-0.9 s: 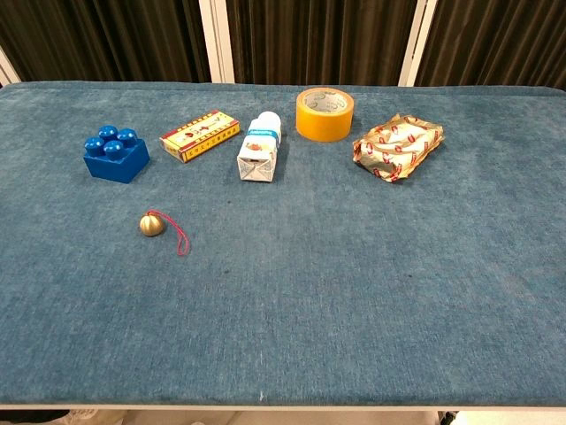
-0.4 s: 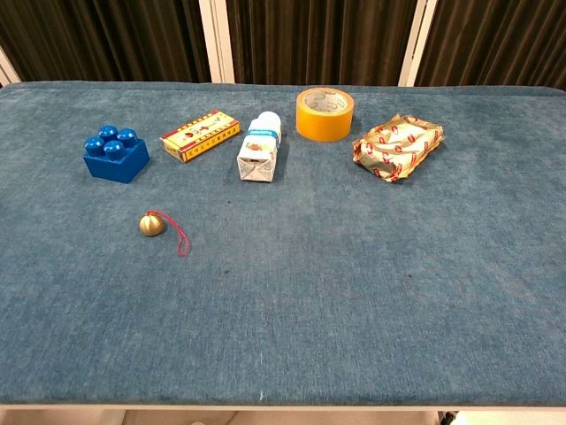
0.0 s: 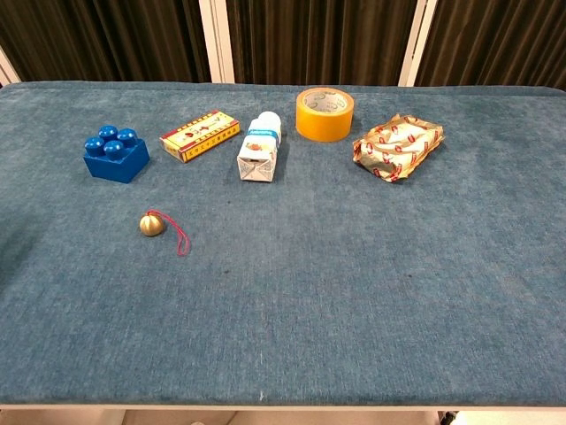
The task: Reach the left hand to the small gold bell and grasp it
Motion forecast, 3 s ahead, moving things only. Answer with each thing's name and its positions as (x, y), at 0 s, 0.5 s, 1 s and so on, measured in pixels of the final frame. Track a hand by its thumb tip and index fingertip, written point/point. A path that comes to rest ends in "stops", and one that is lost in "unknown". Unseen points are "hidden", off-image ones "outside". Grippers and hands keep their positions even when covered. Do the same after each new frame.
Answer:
small gold bell with red string: (151, 225) (151, 225) (151, 225) (150, 226) (146, 232) (142, 218) (120, 132)
left robot hand: outside (74, 256)/(125, 173) (112, 249)/(151, 194) (137, 244)/(165, 211) (138, 242)/(155, 218) (133, 226)/(148, 206) (108, 142)/(129, 117)

